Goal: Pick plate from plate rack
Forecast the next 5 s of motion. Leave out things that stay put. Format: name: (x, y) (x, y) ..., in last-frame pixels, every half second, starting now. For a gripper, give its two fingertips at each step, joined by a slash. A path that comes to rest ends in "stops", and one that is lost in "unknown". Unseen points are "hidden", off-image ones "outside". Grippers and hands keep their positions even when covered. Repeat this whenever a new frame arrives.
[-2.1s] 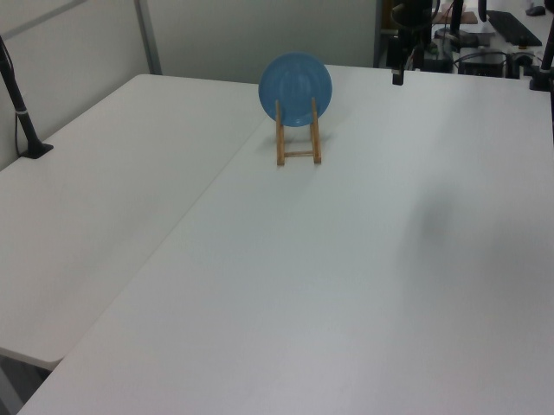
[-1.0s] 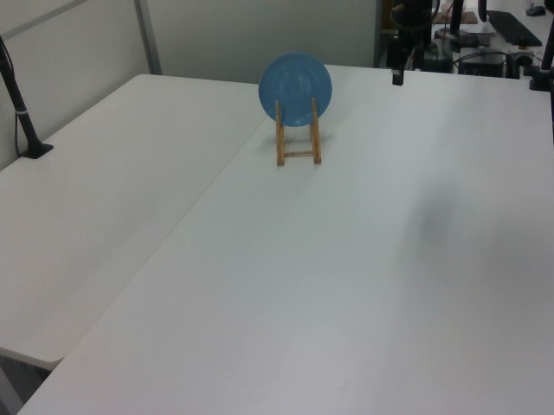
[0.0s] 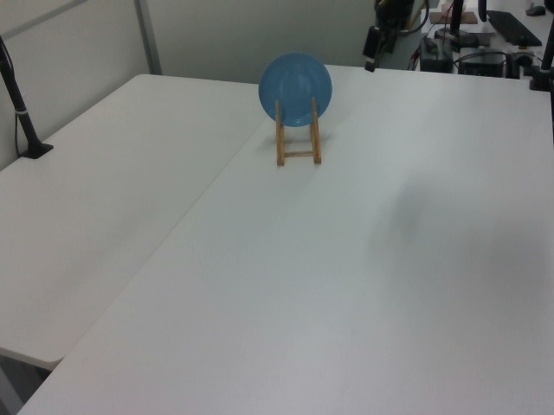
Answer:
gripper: (390, 52)/(372, 70) (352, 41)/(333, 58) (326, 46)/(309, 65) (326, 30)/(308, 49) (321, 46)/(307, 63) (313, 52)/(307, 60) (310, 54)/(308, 58) (310, 46)/(307, 51) (311, 34)/(309, 38) (312, 23)/(310, 27) (307, 30)/(300, 45)

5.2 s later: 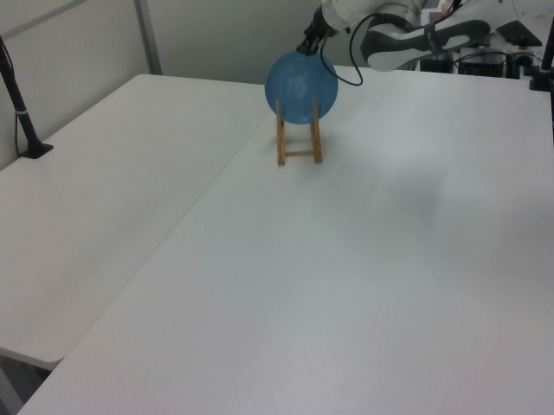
blue plate: (301, 86) (300, 87) (297, 88) (295, 89) (296, 81) (297, 70) (298, 52) (294, 63) (290, 83) (307, 128) (345, 161)
gripper: (307, 35)/(300, 50) (307, 48)/(302, 59) (308, 50)/(305, 59) (308, 53)/(307, 55) (309, 50)/(309, 51) (309, 32)/(309, 34) (313, 13)/(312, 14) (312, 28)/(312, 30) (312, 54)/(311, 54) (321, 101)/(320, 101) (357, 141)/(356, 142)

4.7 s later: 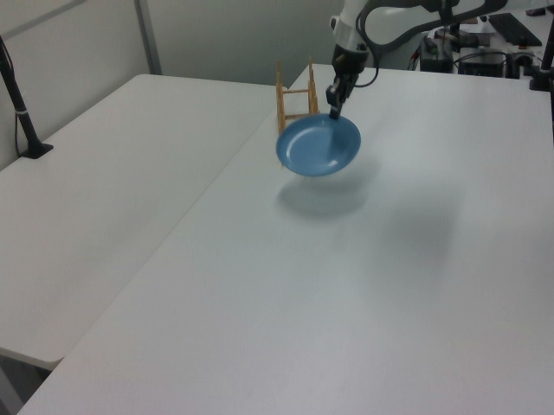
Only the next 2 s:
blue plate: (319, 145) (364, 172) (387, 183) stops
gripper: (334, 116)/(333, 116) (371, 145)/(370, 145) (389, 160)/(389, 161) (396, 158)/(395, 164) (387, 109)/(378, 122)

